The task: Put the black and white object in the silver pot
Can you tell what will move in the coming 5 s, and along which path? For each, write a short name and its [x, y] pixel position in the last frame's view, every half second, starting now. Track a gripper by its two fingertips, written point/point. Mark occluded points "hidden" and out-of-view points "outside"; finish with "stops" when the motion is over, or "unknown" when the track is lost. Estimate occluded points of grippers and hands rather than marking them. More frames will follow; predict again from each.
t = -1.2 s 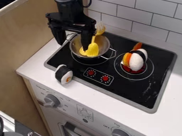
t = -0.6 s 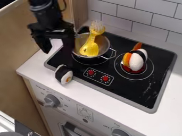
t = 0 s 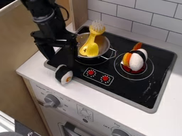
black and white sushi roll: [64, 74] [64, 74] [64, 74] [64, 75] [63, 70] [62, 53] [66, 34] [73, 34] [78, 40] [79, 41] [80, 42]
black robot gripper: [50, 60]/[71, 65] [51, 67]/[73, 72] [52, 76]/[73, 79] [53, 83]/[72, 85] [55, 80]/[70, 81] [55, 61]/[70, 63] [58, 42]/[73, 43] [65, 41]/[80, 43] [69, 47]/[86, 49] [72, 48]/[92, 48] [74, 49]/[98, 47]

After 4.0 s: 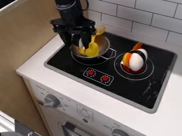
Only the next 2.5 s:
black and white sushi roll: [78, 40] [79, 41] [80, 42] [81, 43] stops
black robot gripper: [69, 47]/[86, 49] [72, 48]/[92, 48] [74, 49]/[98, 47] [77, 50]/[104, 45] [77, 54]/[109, 50] [77, 59]/[113, 57]

